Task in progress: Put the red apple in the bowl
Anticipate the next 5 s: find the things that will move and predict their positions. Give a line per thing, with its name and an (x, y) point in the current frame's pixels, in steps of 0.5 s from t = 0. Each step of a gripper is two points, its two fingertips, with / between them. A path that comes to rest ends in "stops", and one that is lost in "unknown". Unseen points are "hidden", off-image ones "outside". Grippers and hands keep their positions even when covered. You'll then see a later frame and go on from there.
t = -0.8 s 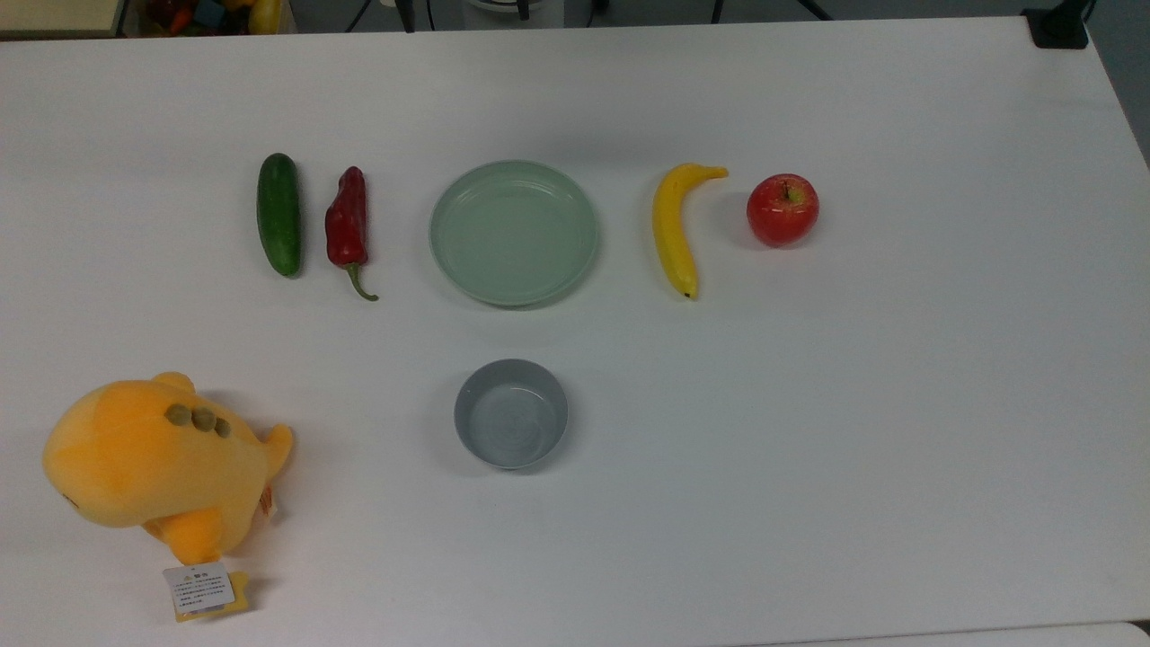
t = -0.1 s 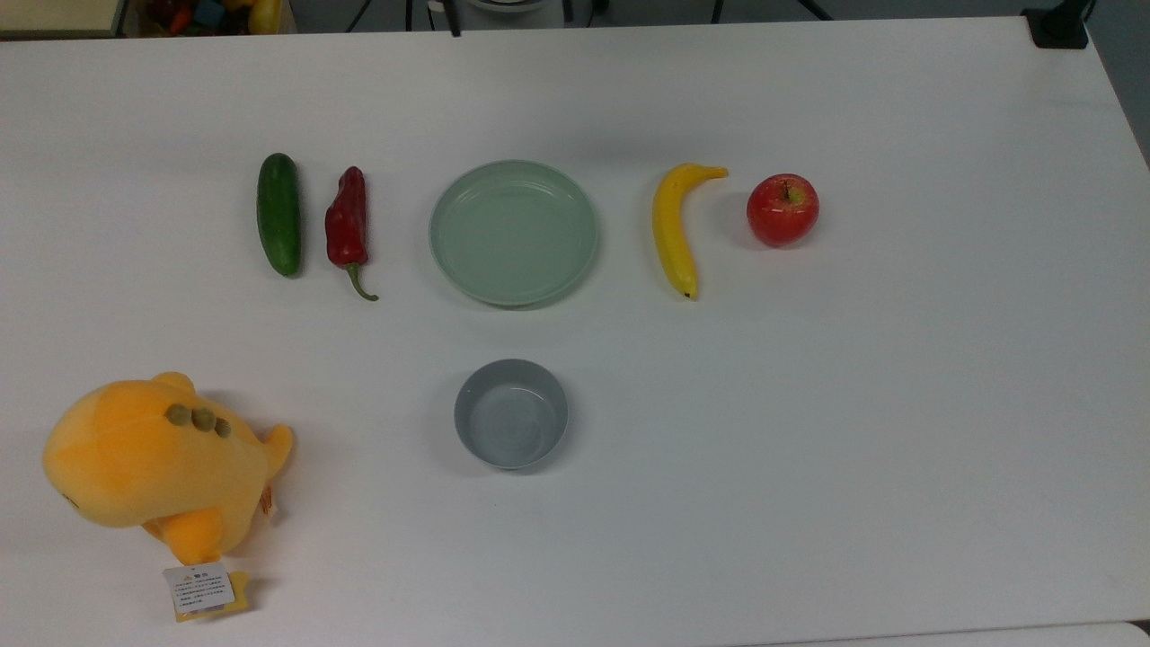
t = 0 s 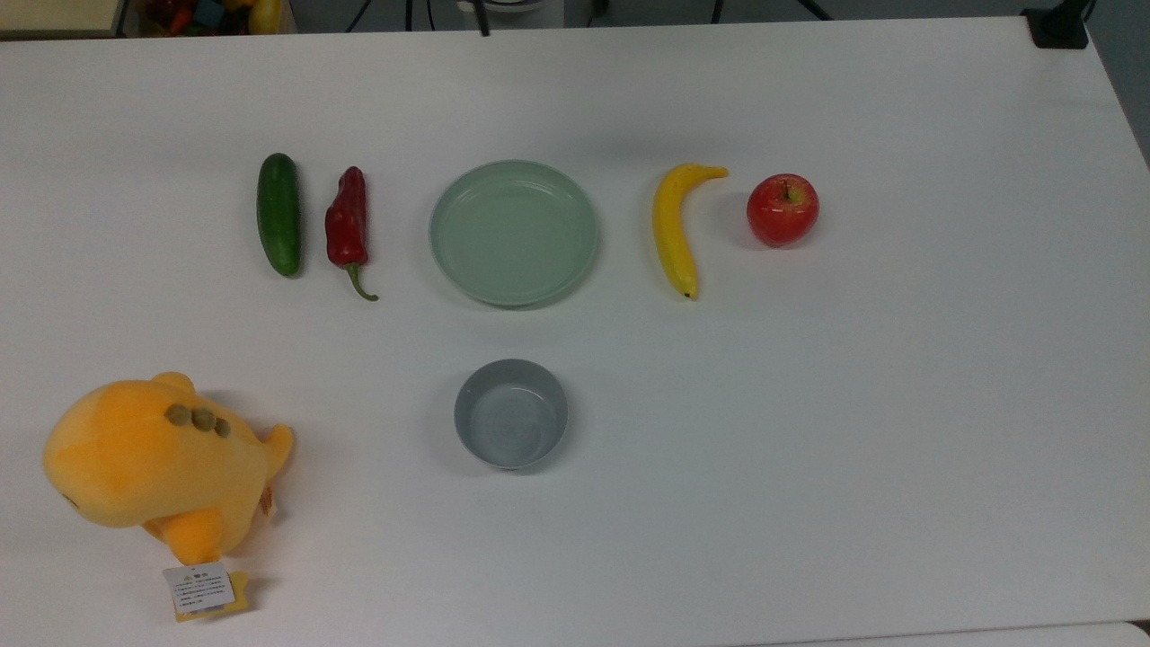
red apple: (782, 210) (782, 210) (782, 210) (782, 210) (782, 210) (782, 210) (778, 214) (775, 217) (762, 217) (678, 240) (591, 285)
gripper: (484, 28)/(585, 12) (674, 20)/outside (731, 103)/(811, 81) (734, 154)/(809, 134) (734, 153)/(810, 133) (755, 179)/(827, 161) (745, 214)/(810, 199) (746, 219)/(805, 205) (730, 222)/(798, 209) (634, 218)/(712, 205) (549, 284)/(629, 273)

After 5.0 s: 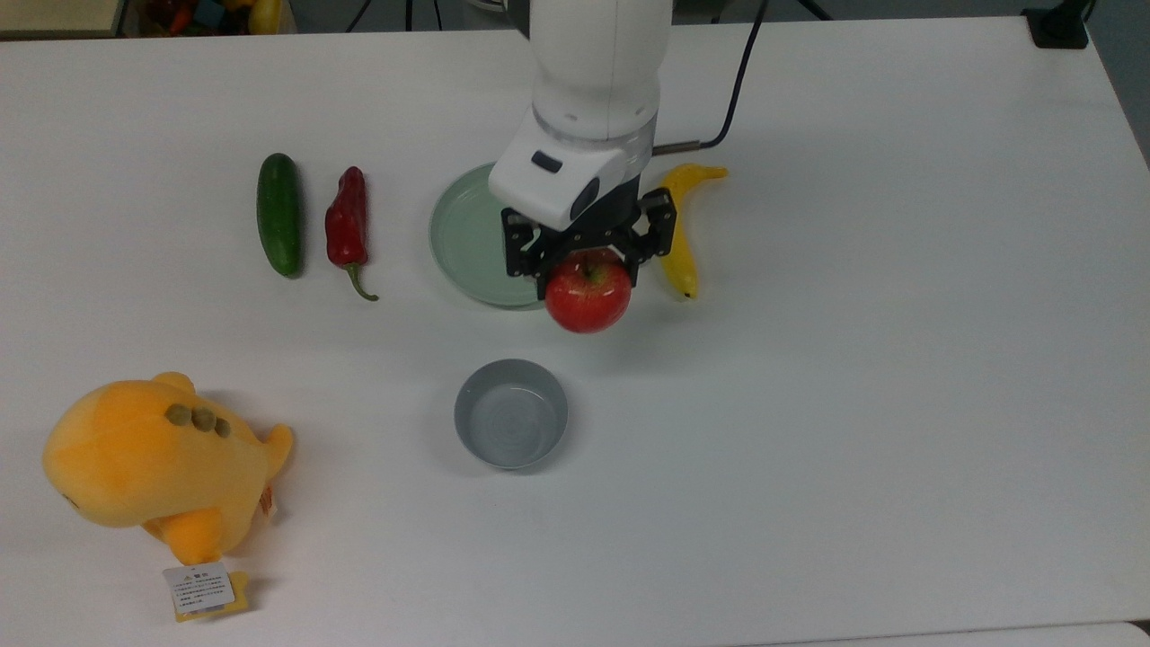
red apple: (588, 289) (549, 362) (512, 403) stops
gripper: (547, 288)/(627, 277) (510, 360)/(590, 352) (474, 401)/(552, 396) (479, 407)/(553, 402) (474, 406)/(559, 400) (473, 404)/(559, 398) (453, 326)/(551, 321) (398, 116)/(508, 115) outside outside (419, 14)/(521, 10)

